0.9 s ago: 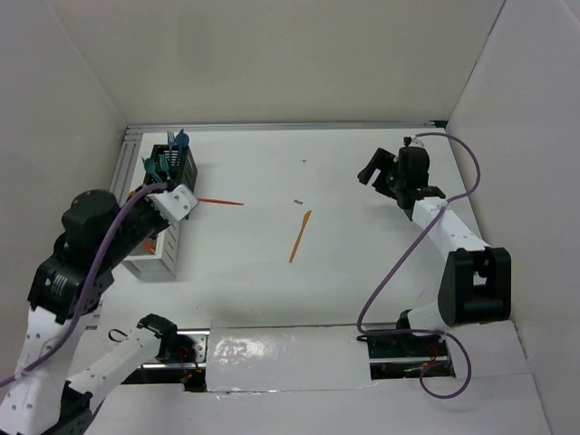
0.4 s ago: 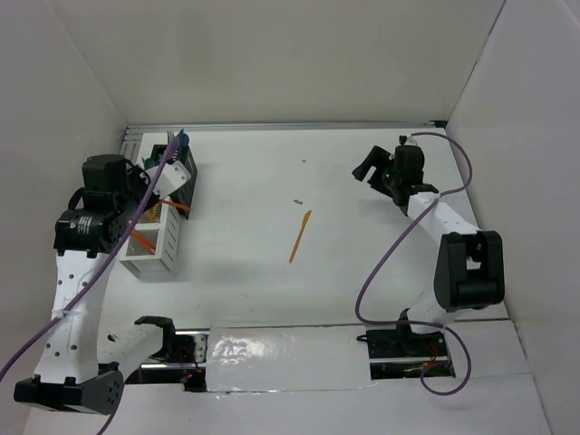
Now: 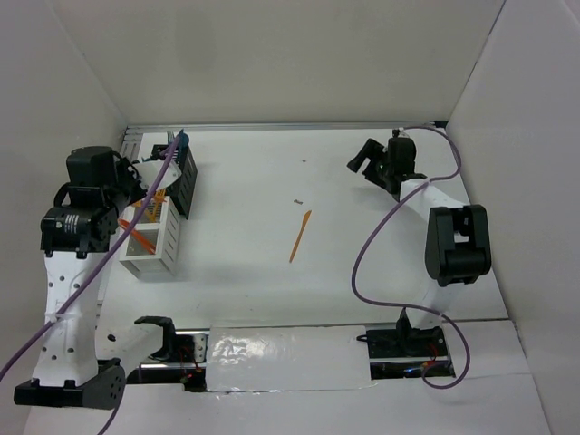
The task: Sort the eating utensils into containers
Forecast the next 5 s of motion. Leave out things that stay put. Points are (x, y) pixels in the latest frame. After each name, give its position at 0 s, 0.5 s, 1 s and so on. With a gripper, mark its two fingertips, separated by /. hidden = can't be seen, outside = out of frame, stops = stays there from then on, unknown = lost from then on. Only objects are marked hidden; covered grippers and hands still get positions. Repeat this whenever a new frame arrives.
red-orange plastic utensil: (139, 191) (123, 220) (126, 225) (129, 226) (132, 230) (136, 234) stops
robot's left gripper: (115, 180)/(116, 180) (104, 208)/(104, 208) (109, 210)/(110, 210) (109, 205)/(110, 206) (112, 206)/(112, 206) (117, 211)/(117, 211) (119, 209)/(122, 215) (123, 143)/(145, 173) (261, 186)/(281, 205) (284, 229)/(306, 237) (289, 238)/(306, 246)
robot's right gripper: (349, 164)/(369, 176) (343, 158)/(361, 169) (346, 158)/(364, 169) (345, 154)/(362, 165) (345, 153)/(362, 164) (349, 153)/(365, 164) (348, 153)/(365, 165) (345, 153)/(362, 164) (348, 159)/(368, 171) (370, 176)/(394, 190) (370, 180)/(395, 194)

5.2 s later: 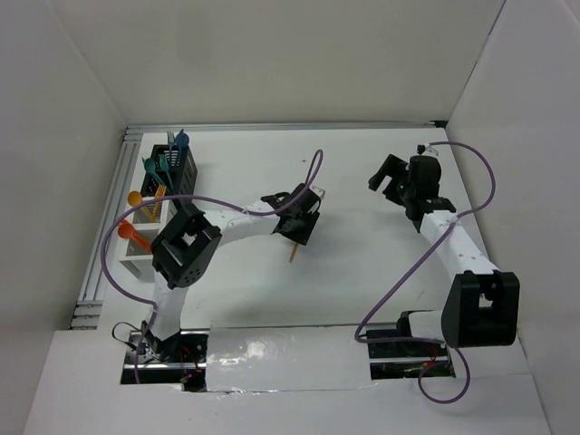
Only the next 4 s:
yellow-orange plastic knife: (300, 237) (302, 236) (278, 201) (205, 170) (126, 170) (127, 186) (143, 203) hidden hidden
robot's left gripper: (293, 235)/(305, 241) (301, 235)/(302, 236) (282, 216)/(283, 217) (203, 162)/(204, 162) (123, 175)/(124, 175) (126, 184)/(127, 184) (130, 189)/(139, 186) (111, 155)/(142, 150) (166, 188)/(194, 197)
robot's right gripper: (371, 180)/(396, 193) (373, 183)/(398, 196) (364, 184)/(388, 197) (358, 184)/(379, 197) (354, 184)/(374, 196) (353, 186)/(373, 198) (352, 187)/(372, 199) (352, 180)/(373, 191) (365, 165)/(391, 170)

